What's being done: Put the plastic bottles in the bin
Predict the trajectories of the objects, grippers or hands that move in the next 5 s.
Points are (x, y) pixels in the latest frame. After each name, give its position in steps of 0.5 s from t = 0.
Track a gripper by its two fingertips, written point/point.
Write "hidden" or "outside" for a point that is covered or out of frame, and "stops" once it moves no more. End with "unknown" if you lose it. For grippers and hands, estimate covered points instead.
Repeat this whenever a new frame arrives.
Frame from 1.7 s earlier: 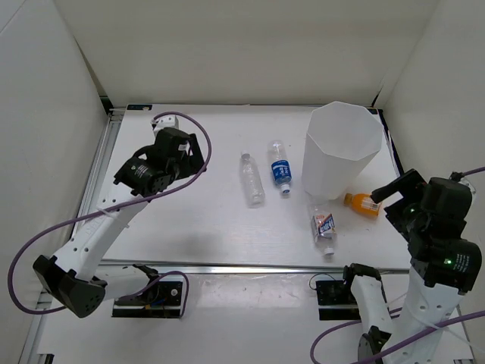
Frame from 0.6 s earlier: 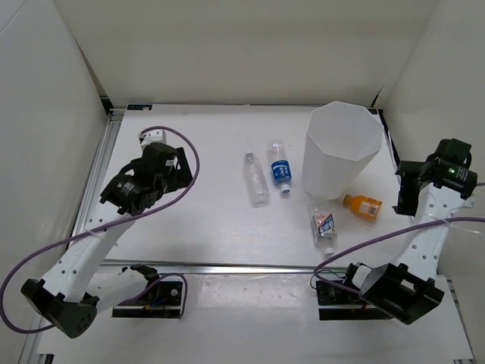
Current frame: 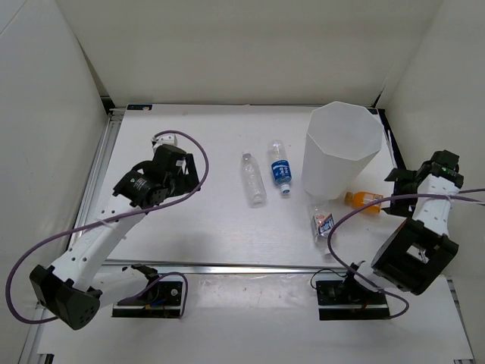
orange juice bottle: (365, 202) (366, 198) (367, 196) (368, 202) (379, 191) (389, 136) (329, 143) hidden hidden hidden hidden
clear unlabeled bottle: (254, 179) (255, 179) (255, 179) (254, 179) (256, 179) (254, 179) (256, 179) (255, 179) (255, 179) (258, 120) (272, 54)
robot's left gripper: (166, 187)/(194, 182) (172, 193)/(200, 189) (173, 197)/(201, 192) (174, 197)/(201, 190) (176, 192)/(203, 185) (178, 190)/(205, 182) (186, 167)/(212, 157) (231, 163)/(254, 155) (244, 178)/(266, 171) (243, 175)/(256, 170) (264, 52)/(275, 48)
robot's right gripper: (386, 182)/(382, 208) (362, 183)/(364, 207) (363, 188)/(367, 209) (367, 200)/(372, 216) (378, 188)/(383, 208) (394, 118)/(399, 140) (342, 101)/(360, 124) (360, 94)/(380, 119) (368, 98)/(387, 123) (367, 101)/(386, 126) (370, 98)/(388, 124)

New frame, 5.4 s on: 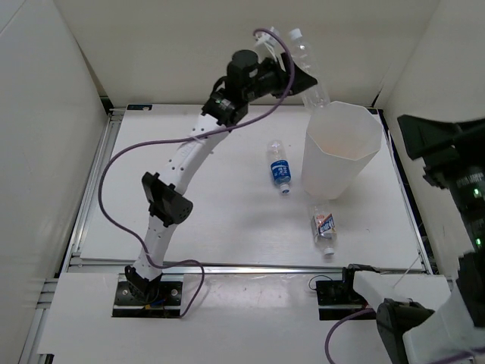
clear unlabeled bottle: (309, 72) (333, 122) (336, 155) (335, 156) (335, 156) (335, 156) (335, 156) (335, 156) hidden (335, 156) (336, 156)
bottle with blue, white and orange label: (323, 228) (323, 228) (323, 228) (323, 228) (323, 228) (323, 228) (324, 228) (315, 228) (276, 148) (338, 113) (333, 127)
robot's left gripper: (304, 81)/(315, 79) (314, 115)/(336, 116) (266, 126)/(288, 125) (246, 152)/(270, 150) (230, 166)/(254, 166) (220, 180)/(244, 180) (218, 180)/(242, 180) (214, 181)/(239, 182) (203, 176)/(228, 174) (223, 159)/(246, 154) (250, 146)/(270, 140)
robot's right gripper: (402, 114)/(420, 136) (380, 139)/(399, 158) (355, 198)/(379, 217) (334, 223)/(361, 236) (314, 223)/(343, 225) (314, 217)/(341, 219) (314, 223)/(340, 222) (309, 227)/(327, 226) (257, 165)/(279, 167) (340, 97)/(362, 105) (340, 100)/(371, 112)

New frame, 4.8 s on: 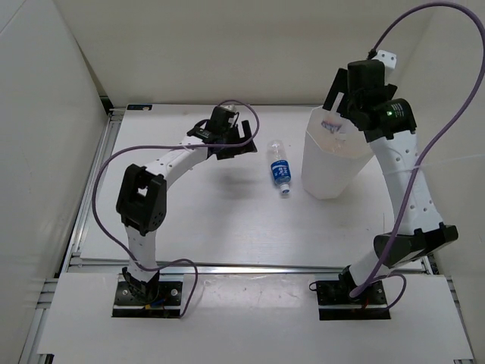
bottle with blue label: (280, 167) (281, 167) (283, 166) (276, 157) (277, 82) (341, 85) (398, 161) (388, 192) (373, 190) (366, 192) (367, 194)
robot's left gripper: (233, 155)/(255, 149) (263, 156)/(283, 152) (275, 168)/(292, 167) (267, 161)/(275, 159) (265, 81)/(273, 78) (331, 83)/(340, 84) (330, 115)/(350, 120) (319, 122)/(340, 128) (312, 121)/(333, 127) (276, 123)/(299, 128) (261, 125)/(282, 132)
robot's right gripper: (334, 101)/(366, 112) (358, 102)/(389, 119) (361, 113)/(392, 131) (363, 130)/(394, 147) (369, 140)/(399, 159) (391, 143)/(421, 166) (403, 146)/(434, 170) (398, 158)/(428, 182) (387, 176)/(411, 204) (398, 150)/(421, 180) (426, 102)/(464, 128)

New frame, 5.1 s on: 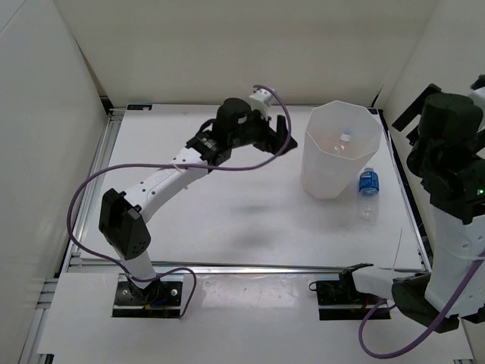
bottle with blue label: (368, 195) (379, 195) (372, 196) (377, 196) (373, 196) (377, 196) (374, 196) (375, 196) (373, 196) (371, 200) (381, 196)
robot's left gripper: (275, 133)/(295, 143) (271, 138)/(292, 148) (260, 145)/(281, 155) (258, 147)/(279, 156) (257, 148)/(279, 156) (232, 168)/(254, 175) (202, 180)/(226, 182) (201, 180)/(224, 180) (201, 184)/(225, 183) (203, 186)/(226, 185) (211, 168)/(234, 167)
robot's right gripper: (416, 114)/(453, 139) (404, 92)/(444, 112) (411, 94)/(442, 115) (394, 149)/(418, 174) (399, 175)/(416, 204) (392, 192)/(405, 218) (395, 180)/(415, 200) (379, 176)/(400, 192) (369, 184)/(389, 200) (363, 192)/(376, 203) (376, 188)/(387, 203)

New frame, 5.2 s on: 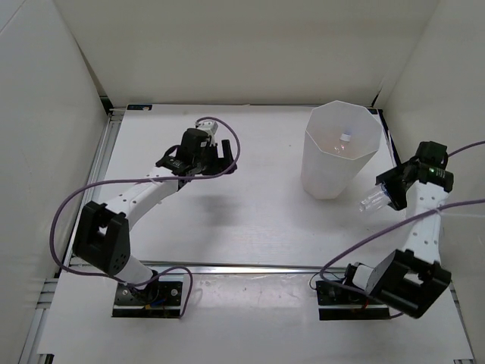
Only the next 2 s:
bottle with blue label: (385, 194) (378, 138) (357, 106) (339, 122) (339, 123)
robot's left gripper: (212, 166)/(235, 165) (219, 160)/(241, 158) (217, 155)/(238, 154) (218, 156)/(239, 153) unknown
robot's right gripper: (378, 185)/(389, 202) (391, 128)/(399, 148) (334, 96)/(358, 112) (351, 114)/(375, 134) unknown

